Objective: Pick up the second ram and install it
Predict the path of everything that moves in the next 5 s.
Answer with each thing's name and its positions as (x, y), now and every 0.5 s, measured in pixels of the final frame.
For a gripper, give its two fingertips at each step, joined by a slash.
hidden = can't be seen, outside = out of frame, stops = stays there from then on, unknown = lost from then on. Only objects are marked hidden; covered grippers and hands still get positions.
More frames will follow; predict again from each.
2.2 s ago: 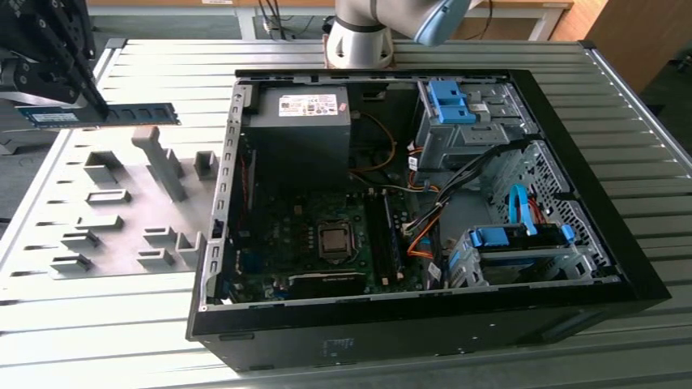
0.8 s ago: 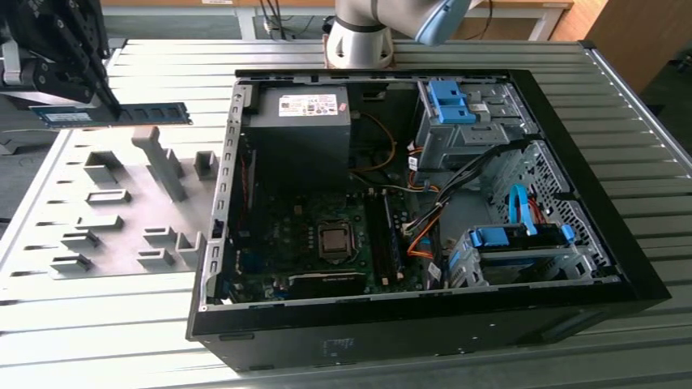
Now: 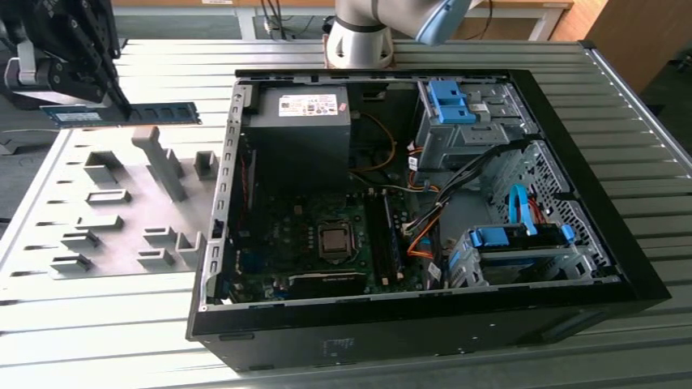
blue RAM stick: (122, 115) (130, 114) (138, 114) (145, 114) (153, 113) (159, 113) (165, 113) (170, 113) (174, 113) (180, 113) (188, 113)
gripper: (124, 123)/(123, 126) (133, 123)/(132, 126) (141, 123)/(140, 126) (147, 123)/(146, 126) (153, 123)/(152, 126) (159, 123)/(158, 126) (165, 123)/(164, 125) (170, 122)/(169, 125) (175, 122)/(174, 125) (180, 122)/(180, 125) (189, 122)/(188, 125)

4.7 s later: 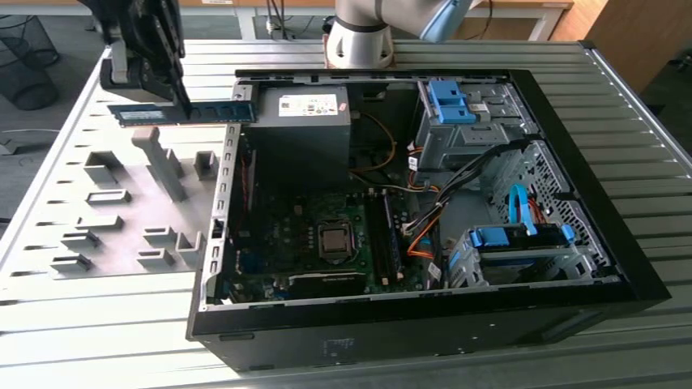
blue RAM stick: (183, 113) (192, 113) (201, 112) (210, 112) (218, 112) (226, 112) (233, 112) (241, 111) (249, 111) (258, 111) (270, 111)
gripper: (183, 122)/(183, 125) (192, 122)/(192, 125) (201, 122)/(201, 125) (209, 122)/(209, 124) (217, 121)/(216, 124) (224, 121)/(224, 124) (231, 121)/(231, 124) (239, 121)/(238, 124) (247, 121)/(246, 124) (255, 121)/(255, 123) (265, 120)/(265, 123)

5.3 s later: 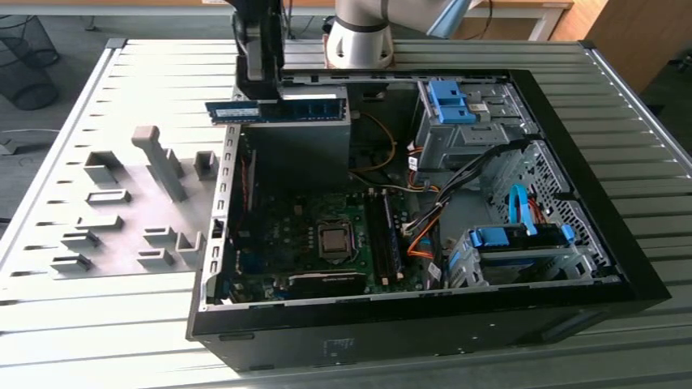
blue RAM stick: (277, 110) (292, 110) (306, 110) (319, 110) (330, 110) (341, 109) (351, 109) (362, 109) (373, 109) (385, 108) (386, 108)
gripper: (273, 120)/(273, 123) (289, 120)/(289, 123) (304, 120)/(304, 122) (316, 119)/(316, 122) (326, 119)/(326, 122) (336, 119)/(336, 122) (347, 119)/(347, 121) (356, 118)/(357, 121) (368, 118)/(369, 121) (378, 118)/(379, 121) (380, 118)/(381, 121)

